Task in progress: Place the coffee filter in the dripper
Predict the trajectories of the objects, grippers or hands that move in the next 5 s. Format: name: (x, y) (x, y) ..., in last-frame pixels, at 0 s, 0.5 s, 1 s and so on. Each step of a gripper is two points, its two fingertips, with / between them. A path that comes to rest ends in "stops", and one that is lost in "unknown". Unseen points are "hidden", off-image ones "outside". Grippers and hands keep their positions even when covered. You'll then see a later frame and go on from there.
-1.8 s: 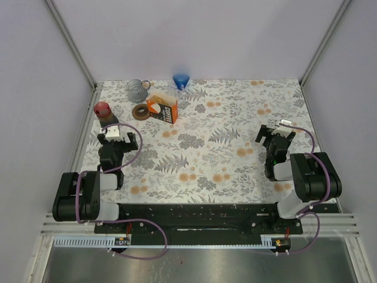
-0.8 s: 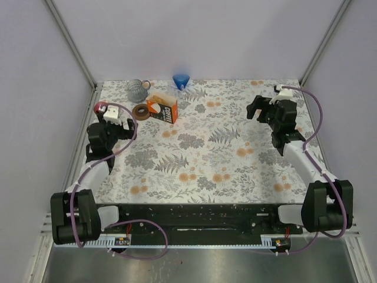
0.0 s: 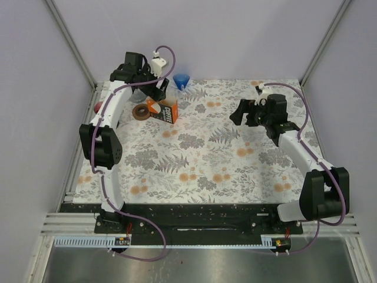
orange coffee filter box: (163, 108) (162, 109) (166, 109) (182, 114) (196, 123) (204, 123) (226, 122) (255, 123) stops
robot's left gripper: (153, 87)/(165, 97) (153, 84)/(164, 98) (165, 98)/(166, 102) (181, 104)/(181, 104) (188, 116)/(188, 116) (193, 118)/(193, 118) (187, 106)/(203, 112) (144, 87)/(162, 89) (134, 84)/(150, 83) (123, 79)/(136, 73) (125, 91)/(135, 85)
robot's right gripper: (230, 117)/(246, 116) (220, 123)/(233, 119) (218, 122)/(231, 117) (204, 114)/(220, 111) (205, 111)/(218, 114) (209, 119)/(210, 119) (232, 112)/(232, 112) (261, 119)/(261, 119) (256, 112)/(267, 114) (260, 104)/(273, 106) (259, 105)/(273, 107)

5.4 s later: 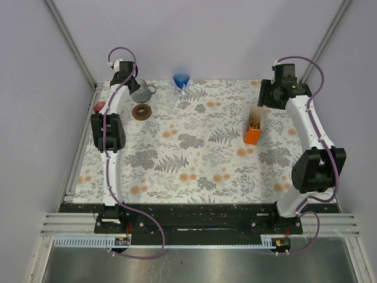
grey glass carafe: (142, 92) (143, 93) (163, 113) (185, 136) (190, 139) (190, 138) (190, 137) (191, 136) stops
robot's left gripper: (130, 90)/(134, 88) (132, 90)/(132, 90) (138, 81)/(138, 81) (181, 128)/(181, 128) (183, 130)/(183, 130) (175, 134)/(188, 134) (147, 114)/(162, 112) (143, 106)/(156, 109) (140, 106)/(148, 109) (143, 110)/(151, 113) (148, 110)/(148, 110)
robot's right gripper: (260, 105)/(273, 106) (259, 105)/(273, 107) (258, 103)/(272, 104) (248, 108)/(262, 109) (236, 112)/(250, 111) (204, 137)/(210, 133) (196, 150)/(196, 150) (205, 136)/(206, 136) (205, 136)/(208, 134) stops

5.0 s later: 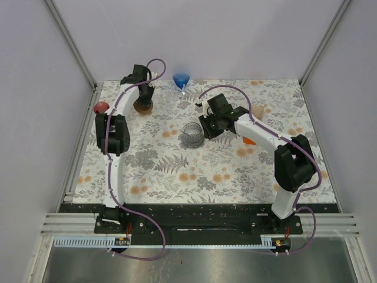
brown wooden ring: (143, 106) (148, 114) (155, 105) (160, 103) (166, 105) (172, 108) (171, 102) (173, 106) (178, 111) (184, 116) (188, 121)
robot's left gripper: (148, 107)/(148, 107) (153, 116)/(153, 116) (160, 104)/(160, 104) (167, 106)/(167, 106) (161, 100)/(172, 102) (157, 100)/(169, 95) (166, 103)/(166, 102) (169, 107)/(170, 106) (177, 115)/(179, 114) (181, 117)/(182, 117) (181, 118)/(182, 117)
robot's right gripper: (205, 137)/(209, 135) (203, 131)/(207, 129) (175, 114)/(187, 109) (167, 109)/(169, 109) (179, 108)/(180, 107) (181, 113)/(182, 111) (179, 105)/(179, 104) (177, 120)/(186, 98) (197, 104)/(208, 100) (188, 116)/(199, 112) (189, 117)/(196, 114)

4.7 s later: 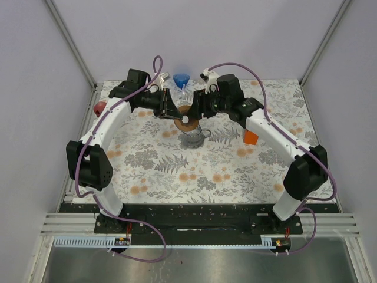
brown wooden ring: (186, 119) (189, 122) (191, 126) (193, 128) stops
blue cone dripper: (181, 81) (181, 81) (181, 81) (181, 81) (181, 81) (181, 81) (181, 81) (178, 82) (157, 85) (151, 99) (164, 105)
clear glass cup: (177, 94) (177, 94) (177, 94) (177, 94) (177, 94) (177, 94) (177, 94) (175, 94) (165, 102) (147, 120) (145, 121)
robot's left gripper: (181, 118)/(182, 117) (181, 118)/(182, 117) (162, 112)/(177, 112) (152, 111)/(167, 110) (153, 111)/(168, 110) (152, 108)/(164, 108) (160, 93)/(172, 93) (170, 94)/(172, 94) (158, 105)/(159, 105) (137, 120)/(149, 119) (145, 91)/(160, 93)
robot's right gripper: (188, 114)/(197, 111) (192, 116)/(194, 115) (194, 118)/(198, 115) (198, 127)/(202, 125) (194, 126)/(205, 120) (189, 92)/(203, 87) (192, 91)/(205, 88) (190, 94)/(203, 92) (185, 87)/(196, 88) (184, 92)/(194, 95) (185, 92)/(196, 94)

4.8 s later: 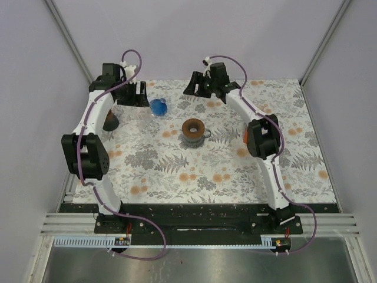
blue cone dripper: (158, 107) (176, 101) hidden (158, 89) (155, 92) (153, 98) (155, 105) (161, 106) (167, 107) (171, 103) (171, 94)
robot's left gripper: (134, 104)/(149, 105) (163, 98)/(176, 105) (166, 86)/(180, 94) (159, 81)/(174, 89) (152, 81)/(167, 88) (143, 87)/(159, 93) (147, 96)/(162, 100) (148, 96)/(164, 100) (152, 96)/(168, 97) (162, 100)/(173, 106) (165, 94)/(166, 95)
robot's right gripper: (184, 93)/(195, 95) (193, 94)/(203, 96) (202, 101)/(213, 104) (202, 98)/(213, 100) (202, 98)/(213, 101) stops

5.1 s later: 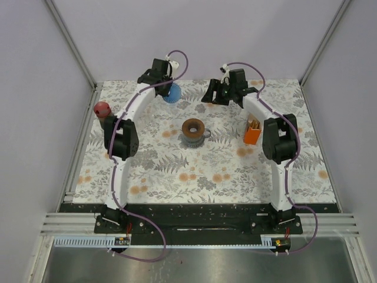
blue cone dripper: (171, 93) (171, 99) (181, 104) (191, 109) (191, 120) stops
robot's left gripper: (164, 92)/(165, 93) (167, 98)/(168, 98) (170, 111)/(172, 111) (159, 103)/(175, 105) (167, 112)/(180, 113) (178, 117)/(185, 118) (182, 120)/(184, 121) (184, 122)/(184, 122) (183, 121)/(185, 121) (180, 117)/(190, 119) (162, 108)/(176, 110)
robot's right gripper: (202, 101)/(212, 102) (180, 91)/(193, 87) (179, 105)/(183, 104) (197, 106)/(197, 106) (198, 118)/(198, 118) (198, 119)/(198, 119) (198, 121)/(198, 121) (198, 122)/(198, 122) (198, 122)/(198, 121) (192, 115)/(202, 112) (225, 96)/(234, 95)

